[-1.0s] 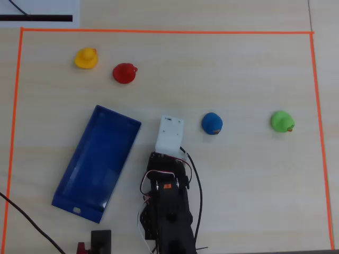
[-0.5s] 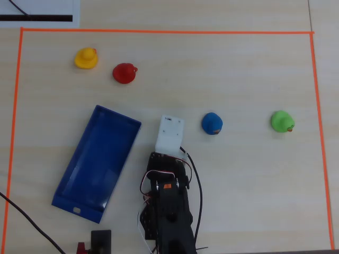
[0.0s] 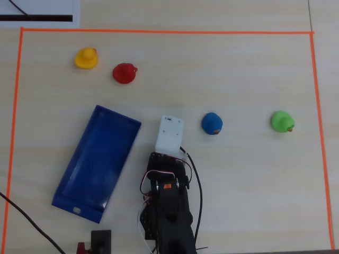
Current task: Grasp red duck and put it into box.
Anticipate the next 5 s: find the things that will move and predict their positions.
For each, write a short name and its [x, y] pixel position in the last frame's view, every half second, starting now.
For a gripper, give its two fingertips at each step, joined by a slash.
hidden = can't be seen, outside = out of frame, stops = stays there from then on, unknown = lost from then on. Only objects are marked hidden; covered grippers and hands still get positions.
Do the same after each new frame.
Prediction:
red duck: [124, 73] [124, 73] [124, 73] [124, 73] [124, 73] [124, 73] [124, 73] [125, 73] [127, 74] [128, 82] [128, 95]
gripper: [163, 156]/[160, 155] [163, 156]/[160, 155] [163, 156]/[160, 155] [163, 156]/[160, 155] [164, 156]/[163, 156] [164, 111]/[139, 103] [156, 80]/[126, 69] [139, 75]/[110, 66] [137, 72]/[112, 64] [143, 74]/[139, 72] [125, 118]/[120, 115]

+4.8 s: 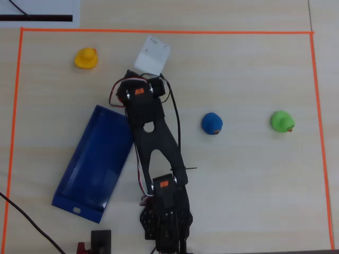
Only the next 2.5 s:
red duck: [128, 95] hidden hidden hidden [110, 168] [110, 168]
gripper: [138, 90]/[134, 87] [121, 152]/[117, 151] [116, 163]/[112, 161] [114, 146]/[94, 140] [172, 72]/[172, 72] [163, 111]/[163, 111]

